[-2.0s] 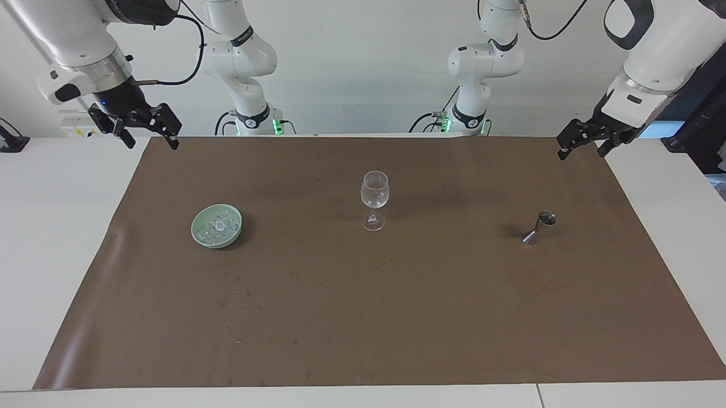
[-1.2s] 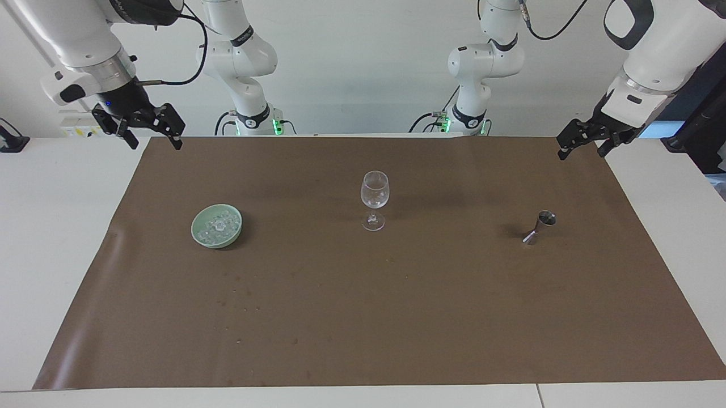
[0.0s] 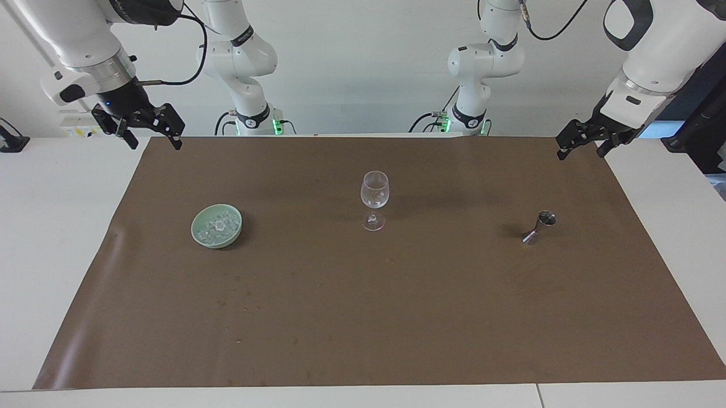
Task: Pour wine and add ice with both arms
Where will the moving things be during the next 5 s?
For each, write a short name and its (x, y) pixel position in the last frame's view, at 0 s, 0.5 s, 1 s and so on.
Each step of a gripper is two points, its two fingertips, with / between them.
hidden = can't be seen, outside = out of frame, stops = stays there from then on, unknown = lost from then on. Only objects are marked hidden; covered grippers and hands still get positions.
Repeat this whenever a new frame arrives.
robot's left gripper: (562, 158)/(600, 155) (561, 176)/(596, 174) (573, 197)/(602, 191) (582, 218)/(598, 202) (599, 241)/(597, 215) (586, 226)/(578, 200) (582, 232)/(563, 207) (582, 241)/(561, 216) (561, 239)/(542, 214) (550, 242)/(530, 218) (550, 245)/(529, 221)

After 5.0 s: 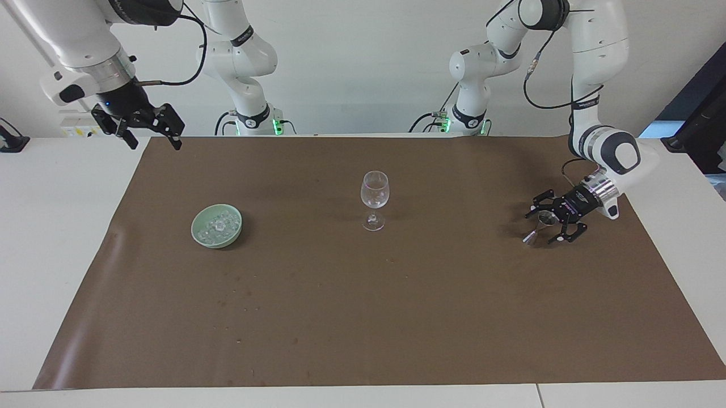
metal jigger: (539, 228) (539, 228) (539, 228) (539, 228) (539, 228) (539, 228) (541, 228) (536, 213) (508, 197) (456, 192) (421, 188)
robot's left gripper: (550, 245)/(530, 221) (546, 248)/(526, 224) (548, 247)/(528, 224) (549, 246)/(530, 225) (548, 244)/(532, 226) (546, 243)/(531, 227) (541, 239)/(536, 233) (544, 226)/(539, 221) (510, 205)/(505, 198) (459, 202)/(455, 195) (412, 195)/(410, 189)

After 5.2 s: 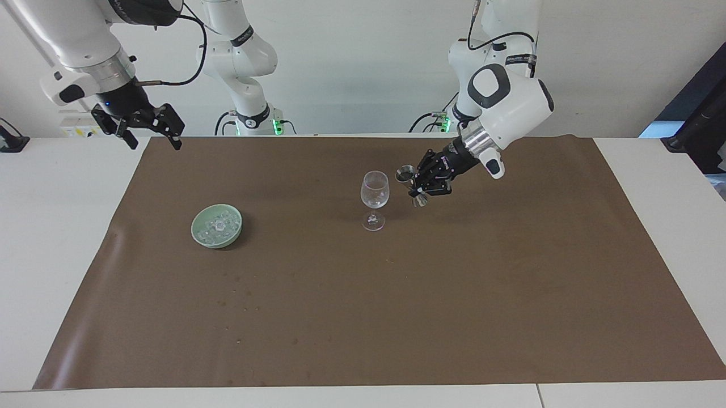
metal jigger: (412, 186) (406, 187) (406, 189) (406, 187) (405, 185) (403, 182) (402, 181) (400, 179) (421, 185) (468, 201) (517, 222)
robot's left gripper: (411, 195)/(409, 189) (404, 195)/(404, 189) (404, 197)/(405, 192) (406, 195)/(407, 190) (405, 192)/(407, 188) (403, 188)/(406, 184) (403, 187)/(407, 184) (398, 185)/(401, 181) (416, 192)/(417, 186) (464, 209)/(463, 203) (519, 232)/(514, 226)

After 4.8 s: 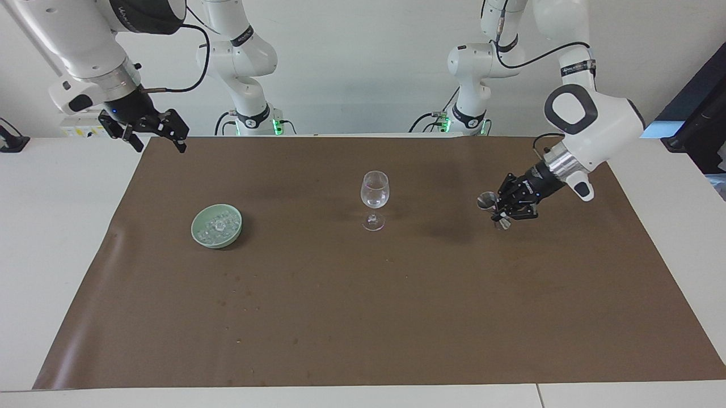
metal jigger: (495, 211) (539, 234) (552, 248) stops
robot's left gripper: (493, 220)/(490, 214) (539, 245)/(533, 239) (557, 260)/(550, 255) (555, 259)/(548, 254) (566, 260)/(541, 243) (566, 242)/(544, 219) (599, 226)/(588, 202) (584, 211)/(592, 191) (556, 188)/(583, 177) (557, 178)/(590, 172) (549, 153)/(584, 149)
robot's right gripper: (142, 149)/(181, 149) (147, 159)/(186, 160) (174, 185)/(209, 185) (195, 218)/(220, 217) (205, 223)/(228, 222) (208, 224)/(229, 223) (205, 223)/(226, 221) stops

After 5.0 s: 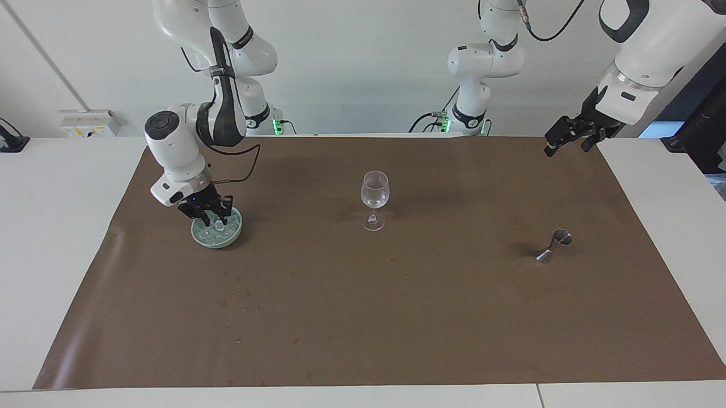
clear ice cube: (218, 224) (218, 224) (218, 224) (218, 224) (218, 224) (218, 224) (221, 214) (281, 185) (337, 176) (378, 176) (377, 178)
robot's right gripper: (207, 226)/(224, 224) (209, 226)/(225, 224) (210, 225)/(225, 224) (210, 225)/(225, 224) (212, 226)/(223, 225) (214, 226)/(221, 225) (215, 215)/(223, 215) (276, 178)/(285, 179) (356, 180)/(365, 180) (375, 176)/(384, 176) (375, 176)/(384, 176)

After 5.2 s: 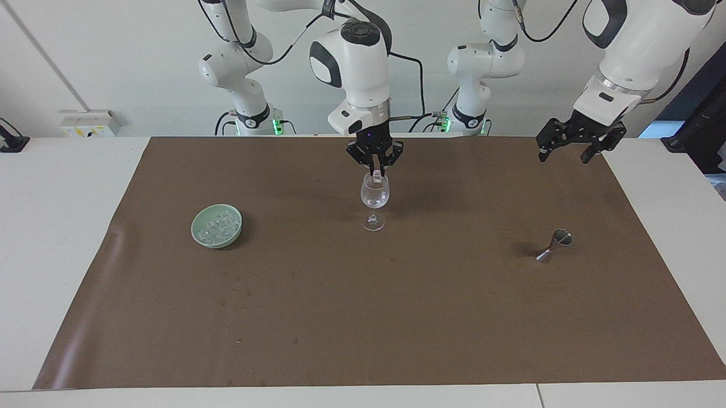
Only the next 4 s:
clear ice cube: (377, 176) (375, 198) stops
robot's right gripper: (374, 176)/(382, 176) (370, 176)/(383, 177) (361, 175)/(387, 176) (304, 183)/(341, 186) (194, 161)/(230, 167) (142, 150)/(178, 155) (141, 153)/(179, 157) (139, 152)/(177, 156) (135, 144)/(173, 148)

